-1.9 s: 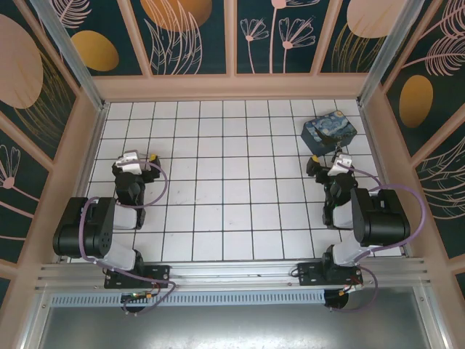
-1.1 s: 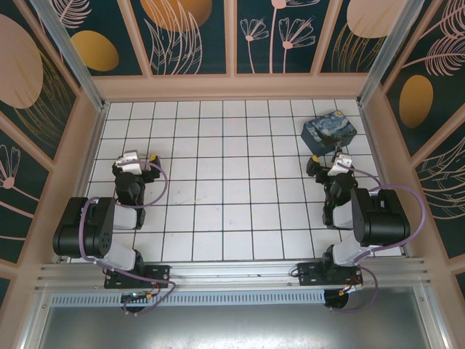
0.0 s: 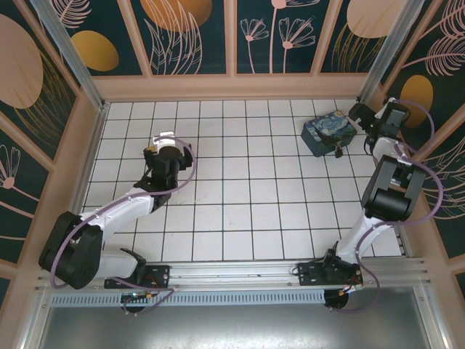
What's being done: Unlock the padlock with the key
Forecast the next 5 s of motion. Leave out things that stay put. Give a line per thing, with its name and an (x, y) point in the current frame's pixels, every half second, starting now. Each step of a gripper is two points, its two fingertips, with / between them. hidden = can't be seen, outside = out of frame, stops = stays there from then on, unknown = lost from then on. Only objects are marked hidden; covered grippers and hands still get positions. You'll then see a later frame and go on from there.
blue Starry Night tin box: (329, 133) (329, 133) (313, 135) (276, 144) (250, 151) (243, 152) stops
small black padlock: (339, 153) (339, 153) (327, 153) (284, 165) (253, 172) (246, 174) stops
robot's left gripper: (155, 147)/(182, 145) (179, 148)/(205, 152) (200, 138)/(225, 144) (219, 156)/(239, 155) (205, 154)/(224, 147) (141, 157)/(157, 144) (139, 158)/(151, 148) (138, 161)/(147, 152) (143, 159)/(147, 152) (143, 157)/(145, 153) (144, 153)/(144, 153)
robot's right gripper: (356, 109)/(374, 123) (347, 112)/(363, 125) (321, 121)/(335, 128) (272, 141)/(285, 145) (261, 144)/(273, 149) (261, 143)/(273, 148) (259, 145)/(270, 147) (258, 145)/(269, 147) (256, 146)/(267, 147) (256, 148)/(267, 149) (253, 151)/(264, 151)

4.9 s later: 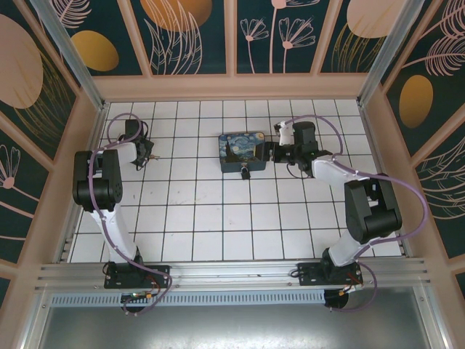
silver keys on a ring: (150, 156) hidden (230, 137) (234, 134) (236, 134) (236, 135) (236, 135) (237, 135) (238, 138) (242, 147) (240, 156)
robot's left gripper: (143, 153)/(144, 153) (156, 150)/(156, 149) (214, 130)/(214, 130) (235, 131)/(235, 131) (237, 130)/(237, 130) (236, 129)/(237, 129) (237, 129)/(237, 129) (236, 129)/(236, 129) (234, 133)/(237, 133) (234, 135)/(239, 138) (237, 143)/(240, 145)
robot's right gripper: (254, 151)/(266, 151) (241, 154)/(252, 153) (237, 144)/(246, 145) (248, 138)/(251, 139) (241, 138)/(242, 139) (240, 138)/(241, 138) (234, 138)/(235, 137) (234, 138)/(235, 138) (238, 143)/(238, 143) (244, 154)/(244, 154) (243, 161)/(243, 161)

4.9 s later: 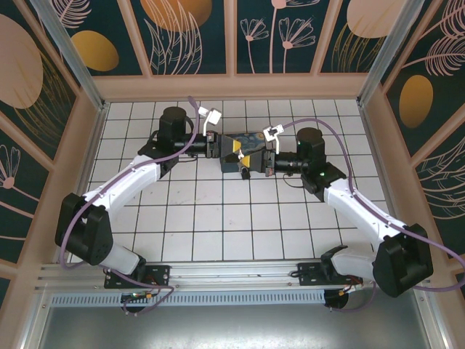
silver keys on a ring: (240, 156) (240, 156) (240, 157) (240, 156) (239, 148) (239, 147) (238, 146) (236, 146) (233, 146) stops
robot's left gripper: (236, 143)/(240, 145) (238, 145)/(240, 146) (240, 147)/(240, 147) (238, 144)/(238, 144) (236, 138)/(236, 138) (236, 137)/(236, 137) (236, 136)/(236, 136) (234, 136)/(234, 136) (230, 137)/(230, 137) stops
robot's right gripper: (243, 160)/(243, 160) (242, 160)/(243, 160) (242, 160)/(242, 160) (251, 157)/(254, 157) (246, 146)/(248, 146) (242, 144)/(243, 145) (241, 144)/(241, 144) (240, 143)/(240, 144) (237, 141)/(237, 142) (234, 144)/(234, 145) (233, 142)/(233, 143)

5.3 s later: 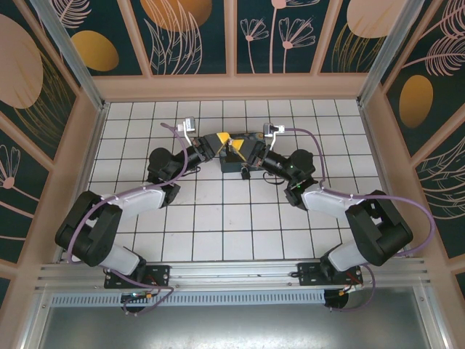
silver keys on a ring: (230, 144) (232, 144) (238, 146) (238, 149) (238, 148) (237, 149) (236, 149) (241, 150) (245, 151) (269, 156) (284, 167)
robot's left gripper: (229, 135)/(229, 135) (230, 135)/(230, 135) (236, 137)/(236, 137) (237, 140)/(237, 140) (236, 139)/(236, 139) (235, 139)/(235, 139) (234, 138)/(234, 138) (234, 138)/(234, 138) (233, 139)/(233, 137) (232, 161)/(247, 158) (234, 181)/(255, 179)
robot's right gripper: (234, 142)/(233, 143) (236, 143)/(236, 143) (254, 142)/(256, 142) (241, 144)/(242, 143) (242, 142)/(242, 141) (239, 144)/(239, 144) (238, 146)/(238, 146) (238, 145)/(238, 145) (239, 147)/(239, 147) (277, 153)/(277, 153) (290, 166)/(290, 166)

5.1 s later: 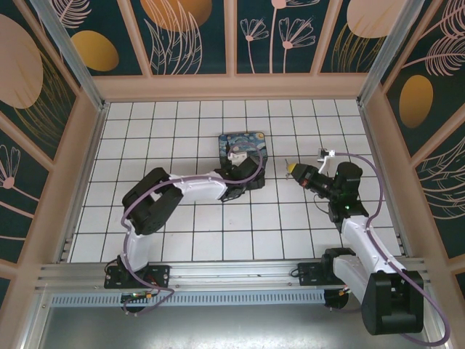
blue Starry Night tin box: (243, 152) (243, 152) (243, 152) (244, 152) (249, 155) (256, 158) stops
silver keys on a ring: (287, 169) (286, 169) (285, 172) (282, 177) (273, 190) (268, 192) (268, 189) (267, 186) stops
robot's left gripper: (236, 179)/(257, 176) (237, 178)/(253, 173) (237, 177)/(248, 173) (241, 176)/(247, 174) (247, 171)/(252, 168) (259, 174)/(264, 171) stops
robot's right gripper: (289, 166)/(289, 166) (288, 166)/(288, 166) (287, 169)/(287, 169) (287, 172)/(287, 172) (274, 191)/(274, 191) (269, 189)/(269, 189) (270, 180)/(270, 180) (268, 181)/(268, 181) (267, 179)/(267, 179) (266, 181)/(266, 181) (267, 185)/(267, 185)

